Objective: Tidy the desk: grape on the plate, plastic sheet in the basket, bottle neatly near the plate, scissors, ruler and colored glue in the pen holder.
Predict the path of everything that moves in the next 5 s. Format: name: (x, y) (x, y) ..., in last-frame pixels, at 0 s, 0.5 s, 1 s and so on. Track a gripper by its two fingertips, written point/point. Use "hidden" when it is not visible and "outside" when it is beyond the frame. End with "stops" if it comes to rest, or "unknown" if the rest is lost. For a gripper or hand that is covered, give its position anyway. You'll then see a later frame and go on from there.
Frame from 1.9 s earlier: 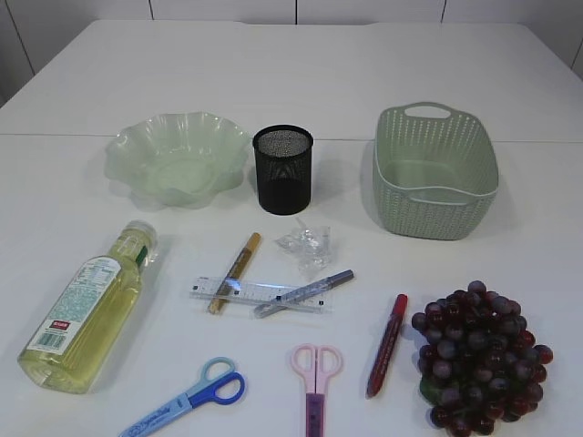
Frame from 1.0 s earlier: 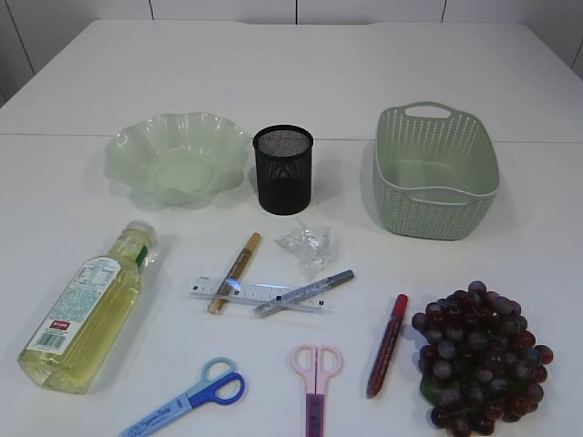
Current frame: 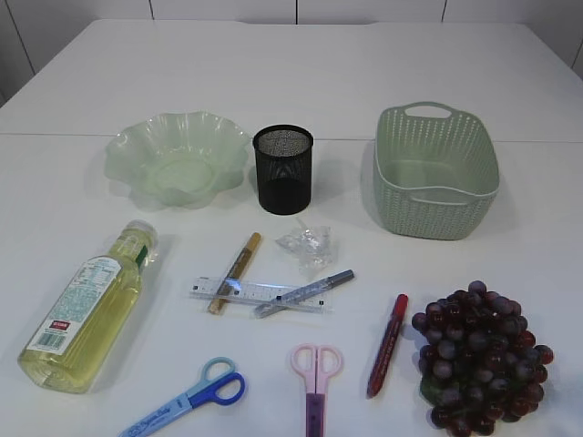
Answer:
bunch of dark red grapes: (481, 361) (481, 361) (481, 361) (481, 361) (481, 361) (483, 362) (486, 362) (489, 360) (491, 358) (493, 358) (494, 344)
robot's right gripper: outside outside (520, 339)/outside (479, 354)/(544, 356) (463, 335)/(524, 334) (486, 360)/(549, 355) (481, 363)/(542, 356) (476, 373)/(535, 364) (481, 375)/(529, 367) (496, 371)/(515, 367) (493, 345)/(510, 343)

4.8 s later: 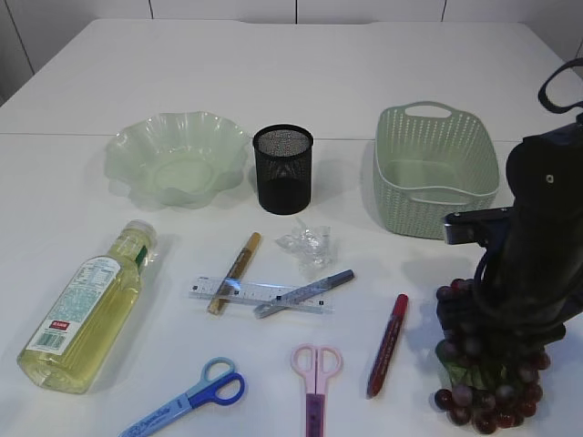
bunch of dark red grapes: (493, 353) (497, 325) (505, 291) (499, 254) (456, 212) (377, 170) (300, 142) (287, 134) (282, 120) (285, 103) (291, 102)
robot's left gripper: outside outside outside outside outside (40, 214)/(67, 225) (142, 204)/(163, 218) (210, 180)/(233, 183) (275, 169)/(302, 171) (287, 159)/(317, 159) (297, 143)/(322, 137)
robot's right gripper: (494, 359)/(511, 356) (498, 322)/(514, 320) (511, 311)/(528, 310) (510, 253)/(527, 252) (462, 205)/(478, 203) (383, 159)/(399, 160) (306, 125)/(320, 129) (292, 113)/(306, 119) (286, 105)/(300, 112) (274, 89)/(288, 97) (264, 78)/(278, 88)

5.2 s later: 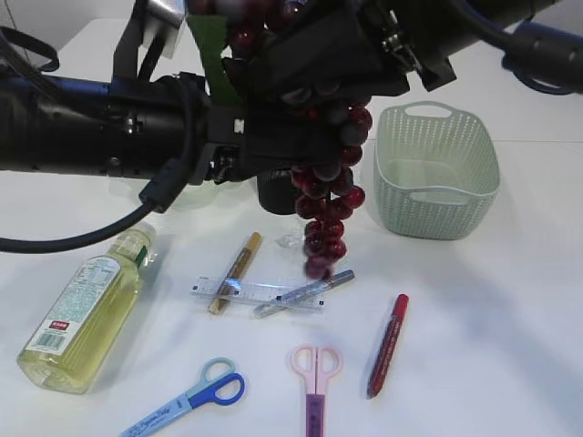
bunch of dark red grapes: (293, 104) (290, 115) (290, 110) (291, 98) (282, 79) (274, 71) (266, 70) (257, 72) (251, 71) (255, 68) (259, 71)
robot's left gripper: (302, 149)/(326, 141) (300, 149)/(330, 141) (291, 146)/(323, 144) (289, 147)/(322, 147) (272, 146)/(309, 149) (271, 138)/(308, 148) (262, 117)/(301, 129) (266, 114)/(303, 126) (275, 117)/(292, 123) (281, 119)/(292, 122) (287, 115)/(297, 118)
robot's right gripper: (264, 82)/(277, 91) (262, 80)/(276, 89) (277, 86)/(290, 92) (284, 79)/(297, 83) (284, 69)/(297, 73) (280, 31)/(293, 36) (280, 31)/(293, 36) (255, 41)/(269, 46) (257, 41)/(271, 46) (272, 48)/(285, 51) (275, 48)/(288, 49)

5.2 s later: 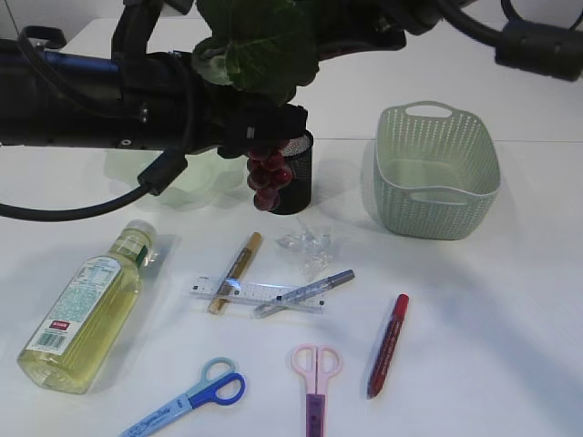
bunch of dark red grapes: (261, 72) (263, 72) (264, 71) (265, 71) (264, 71) (241, 68) (206, 66) (171, 63) (158, 66) (162, 73) (165, 80)
robot's left gripper: (287, 115)/(297, 118) (284, 108)/(294, 111) (280, 102)/(289, 105) (260, 91)/(270, 93) (261, 90)/(271, 91) (253, 68)/(263, 68) (229, 57)/(240, 57) (148, 44)/(158, 41) (105, 39)/(118, 37) (135, 40)/(147, 38) (137, 78)/(148, 77)
robot's right gripper: (276, 49)/(289, 51) (279, 56)/(306, 56) (285, 65)/(332, 61) (300, 83)/(348, 77) (327, 107)/(374, 94) (348, 123)/(394, 106) (372, 129)/(419, 108) (379, 129)/(425, 108) (383, 134)/(431, 113) (388, 140)/(435, 118) (389, 141)/(436, 119)

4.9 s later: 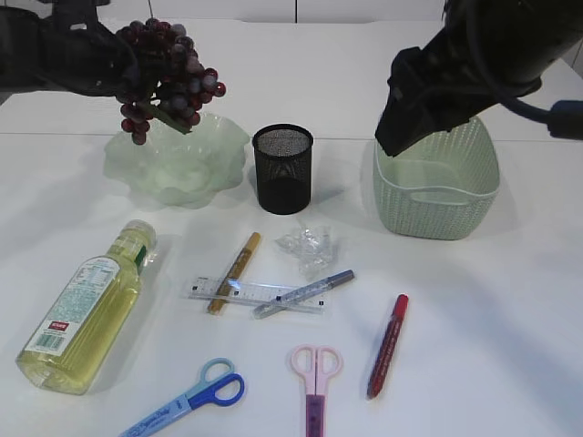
bunch of dark red grapes: (165, 78) (164, 90) (164, 102) (167, 112) (175, 116) (179, 138) (187, 150) (193, 151) stops
robot's left gripper: (138, 70)/(149, 69) (134, 101)/(145, 100) (139, 98)/(150, 97) (141, 104)/(153, 103) (141, 104)/(162, 103) (138, 103)/(160, 105) (133, 102)/(162, 104) (158, 105)/(184, 105) (192, 114)/(214, 114) (174, 122)/(196, 124) (102, 170)/(130, 170)
robot's right gripper: (389, 141)/(436, 119) (390, 142)/(437, 120) (391, 143)/(438, 121) (393, 146)/(440, 124) (393, 146)/(440, 124) (393, 146)/(440, 125) (393, 146)/(440, 125) (392, 145)/(440, 123) (392, 145)/(440, 124) (402, 153)/(450, 132) (414, 170)/(466, 151)

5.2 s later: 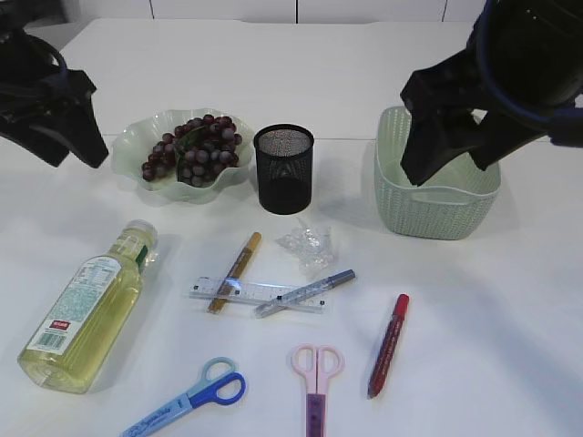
robot's left gripper: (61, 158)/(95, 158) (5, 90)/(47, 90) outside outside stops
robot's right gripper: (415, 171)/(471, 157) (402, 192)/(459, 181) (354, 196)/(405, 189) (316, 202)/(361, 193) (298, 219)/(338, 210) (301, 238)/(338, 227) (299, 239)/(335, 227) (295, 242)/(331, 230) (296, 243)/(331, 232) stops

